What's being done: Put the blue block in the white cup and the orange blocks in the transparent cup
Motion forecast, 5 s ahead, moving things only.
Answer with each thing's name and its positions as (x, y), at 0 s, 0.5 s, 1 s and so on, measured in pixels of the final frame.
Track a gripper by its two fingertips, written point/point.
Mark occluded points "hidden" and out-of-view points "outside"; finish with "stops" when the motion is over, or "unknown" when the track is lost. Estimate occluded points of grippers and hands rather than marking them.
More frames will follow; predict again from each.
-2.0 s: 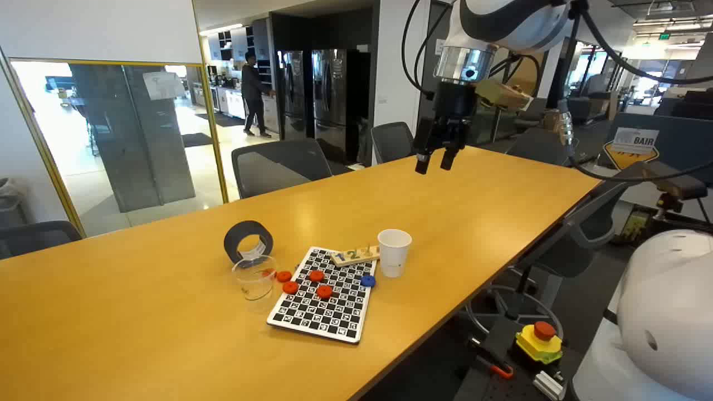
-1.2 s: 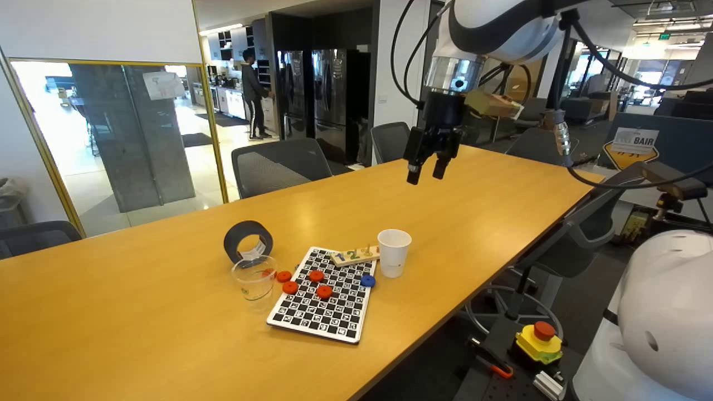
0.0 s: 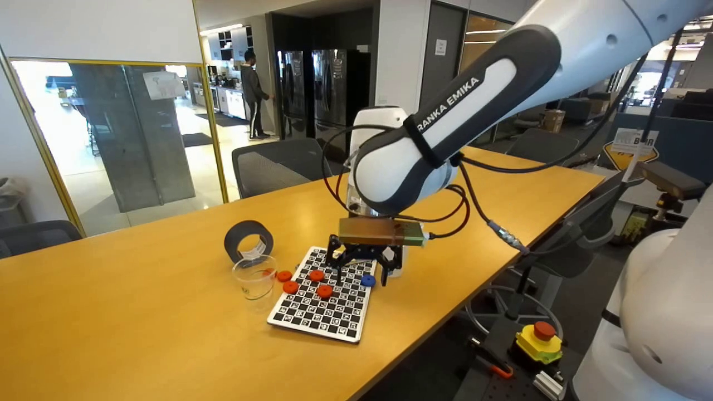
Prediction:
gripper: (381, 282)/(340, 282) (389, 292)/(353, 285) (386, 287)/(354, 276) (378, 287)/(348, 275) (375, 285)/(344, 275) (378, 285)/(346, 278) (382, 289)/(349, 282) (381, 289)/(350, 280) (382, 286)/(352, 276) (377, 284)/(352, 276) (372, 282)/(358, 277)

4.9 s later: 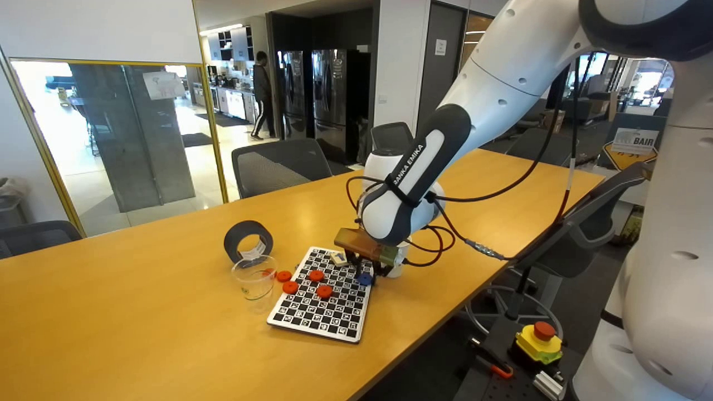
blue round block: (364, 280) (367, 279) (364, 266) (370, 250) (381, 241) (390, 237) (394, 236) hidden hidden hidden hidden
gripper: (372, 282)/(358, 277) (374, 282)/(360, 277) (370, 268)/(355, 265) (380, 252)/(364, 249) (390, 242)/(374, 240) (399, 237)/(384, 235) (403, 237)/(388, 235) (408, 235)/(380, 232) (384, 228)/(350, 230) (351, 239)/(318, 248) (329, 269)/(302, 282)

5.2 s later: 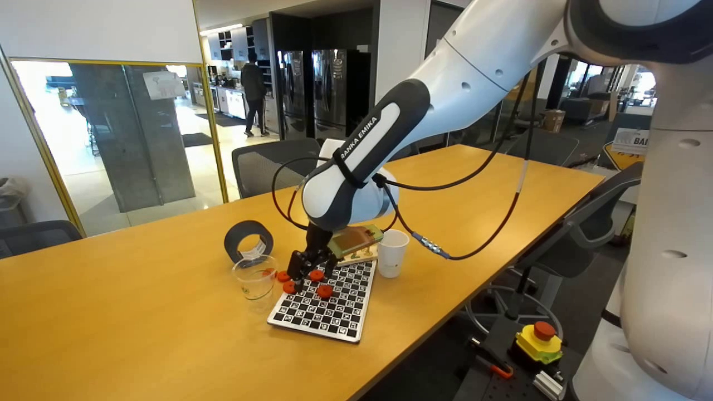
orange round block: (324, 292) (324, 292) (324, 292) (324, 292) (324, 292) (324, 292) (327, 291) (329, 281) (314, 263) (289, 242) (266, 246)
gripper: (326, 277)/(299, 290) (336, 274)/(310, 286) (337, 279)/(309, 291) (342, 282)/(312, 293) (345, 284)/(313, 294) (343, 284)/(312, 294) (339, 287)/(317, 293) (336, 282)/(322, 287) (322, 250)/(308, 254) (294, 238)/(280, 243) (270, 242)/(257, 248)

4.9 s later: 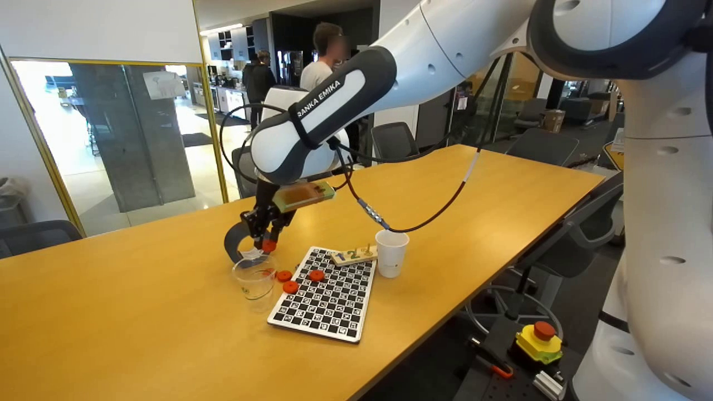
orange round block: (267, 245) (259, 254) (258, 257) (262, 289) (256, 305) stops
gripper: (272, 241)/(259, 247) (262, 250)/(249, 257) (261, 253)/(249, 260) (268, 247)/(251, 259) (289, 229)/(264, 248) (320, 243)/(289, 258) (328, 260)/(296, 271) (332, 267)/(299, 274) (334, 268)/(302, 274) (333, 271)/(302, 276) (327, 274)/(312, 276)

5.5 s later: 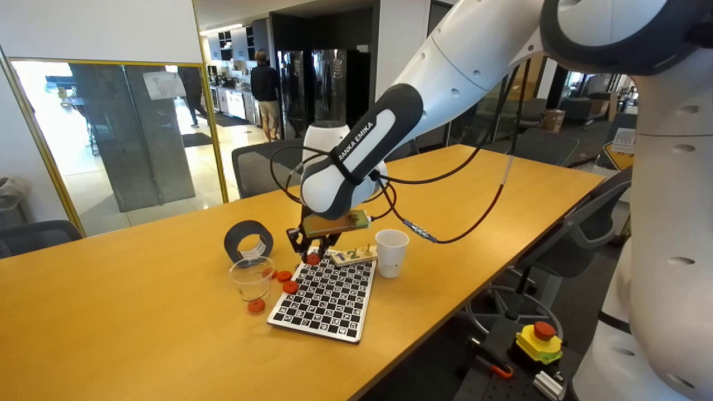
orange round block: (312, 258) (286, 252) (260, 246) (261, 261) (262, 275) (261, 287) (260, 298) stops
gripper: (319, 258)/(305, 261) (293, 237)/(279, 242) (263, 242)/(249, 249) (260, 253)/(248, 261) (263, 256)/(250, 265) (275, 241)/(250, 260) (292, 238)/(268, 258) (303, 251)/(281, 273) (302, 263)/(281, 283) (300, 274)/(281, 295) (301, 277)/(281, 297)

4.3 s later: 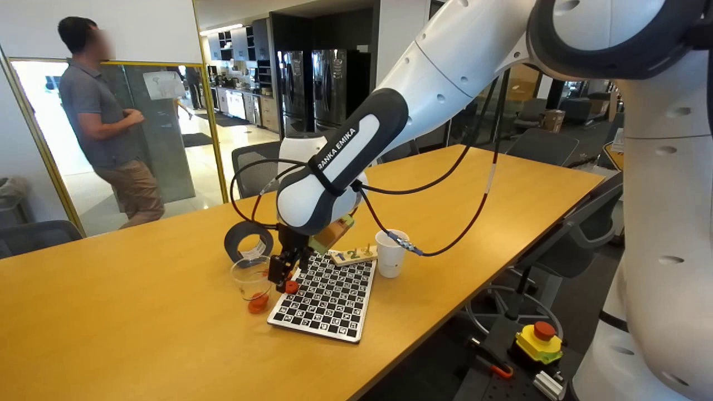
orange round block: (291, 287) (291, 287) (291, 287) (291, 287) (293, 284) (294, 276) (285, 248) (267, 243) (250, 255) (252, 269) (255, 283)
gripper: (302, 270)/(281, 290) (300, 277)/(281, 298) (300, 275)/(281, 296) (299, 275)/(280, 295) (295, 278)/(284, 289) (298, 273)/(289, 281) (294, 237)/(284, 246) (268, 236)/(257, 245) (249, 249)/(239, 258) (253, 251)/(240, 264) (271, 230)/(251, 249)

